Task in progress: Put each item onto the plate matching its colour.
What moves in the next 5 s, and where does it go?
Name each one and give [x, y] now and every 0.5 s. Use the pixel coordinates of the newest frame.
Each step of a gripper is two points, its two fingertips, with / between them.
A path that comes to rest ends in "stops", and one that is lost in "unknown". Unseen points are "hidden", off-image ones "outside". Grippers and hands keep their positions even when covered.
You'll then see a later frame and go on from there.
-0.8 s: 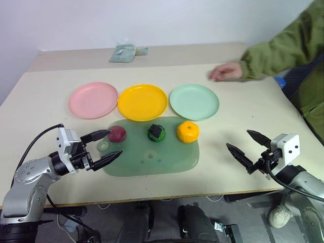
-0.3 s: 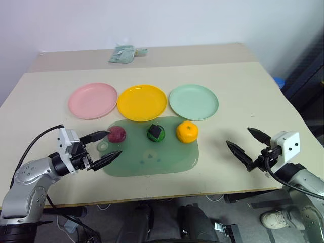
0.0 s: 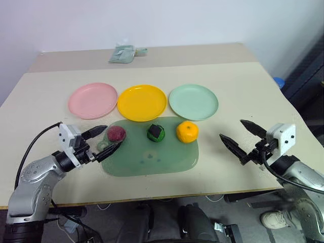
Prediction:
dark red round fruit: [116, 134] [116, 134] [116, 134] [112, 128] [99, 109] [88, 98] [86, 97] [85, 97] [85, 97] [85, 97] [83, 98]
green ball with black patch: [156, 133] [156, 133] [156, 133] [156, 133] [156, 133] [154, 133] [152, 133] [152, 133] [151, 134] [169, 96] [185, 85]
left gripper: [108, 126]/[123, 141] [108, 121]/[126, 132] [112, 122]/[130, 131] [108, 118]/[125, 123] [93, 101]/[108, 98] [101, 96]/[116, 96] [112, 116]/[121, 130] [112, 132]/[116, 155] [115, 135]/[118, 160] [118, 133]/[124, 156] [122, 130]/[130, 152]
right gripper: [240, 120]/[219, 134] [200, 124]/[192, 147] [196, 114]/[187, 137] [195, 107]/[185, 131] [196, 102]/[185, 125] [196, 94]/[182, 116] [175, 101]/[161, 121] [158, 115]/[146, 134] [152, 124]/[144, 140] [169, 89]/[162, 100] [187, 78]/[178, 86]

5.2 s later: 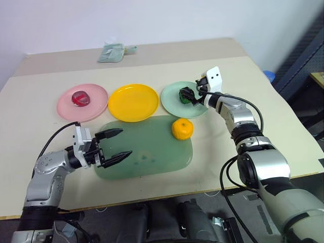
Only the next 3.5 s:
yellow-orange citrus fruit: [182, 129] [184, 129] [184, 131] [174, 118] [148, 109] [144, 107] stops
left gripper: [124, 130]/[133, 151] [128, 133]/[136, 154] [128, 133]/[136, 154] [126, 133]/[135, 154] [114, 133]/[128, 150] [106, 132]/[122, 147] [107, 127]/[123, 143] [109, 125]/[124, 141]
right gripper: [189, 87]/[181, 94] [185, 107]/[174, 121] [182, 119]/[172, 133] [175, 107]/[162, 120] [149, 99]/[136, 110] [167, 92]/[152, 107] [212, 119]/[195, 134] [233, 133]/[215, 147]

